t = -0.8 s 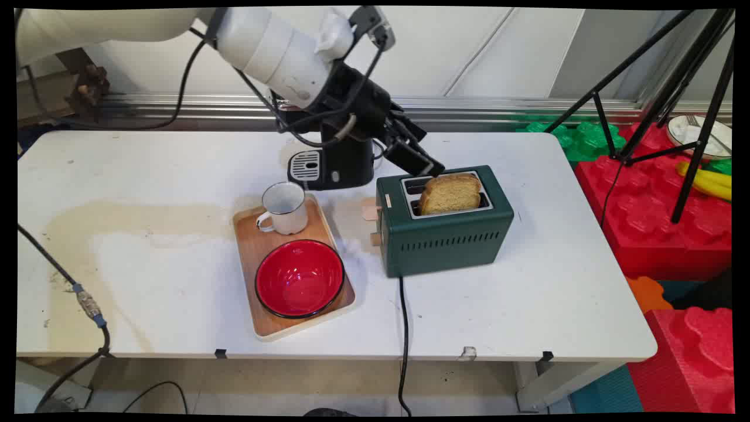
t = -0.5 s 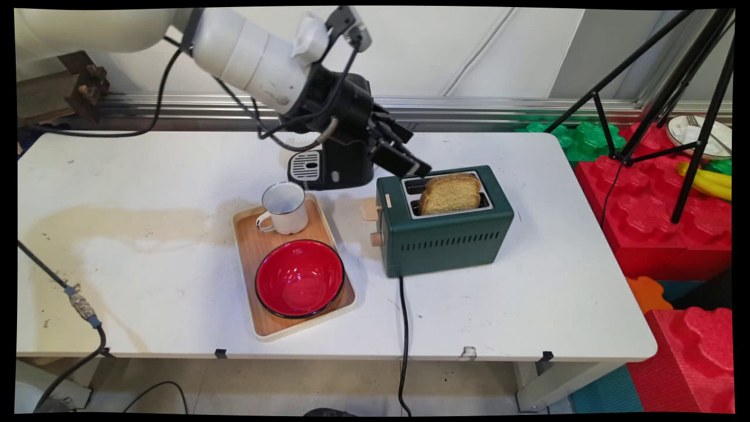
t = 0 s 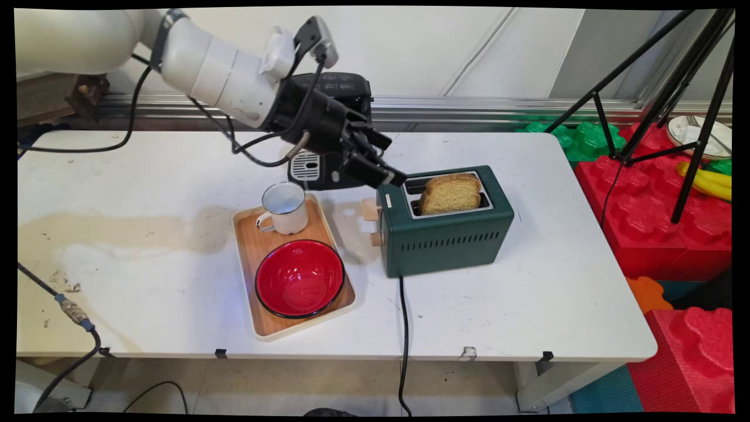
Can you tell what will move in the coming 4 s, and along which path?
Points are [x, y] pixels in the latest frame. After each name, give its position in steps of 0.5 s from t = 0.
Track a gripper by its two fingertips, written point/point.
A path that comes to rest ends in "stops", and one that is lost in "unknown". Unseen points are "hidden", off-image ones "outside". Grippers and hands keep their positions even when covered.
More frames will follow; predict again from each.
slice of bread: [450, 196] [450, 196] [450, 196] [450, 196] [450, 196] [450, 196] [450, 196] [449, 203] [448, 211]
beige toaster lever: [370, 210] [370, 210] [370, 210] [370, 210] [370, 210] [370, 211] [370, 211] [371, 220] [371, 229]
black robot gripper: [402, 181]/[388, 144] [387, 189]/[376, 151] [380, 186]/[375, 165] [372, 186]/[373, 180] [373, 192]/[374, 187] [374, 199]/[375, 194] [375, 205]/[376, 200] [374, 215]/[376, 209] [374, 224]/[375, 218]

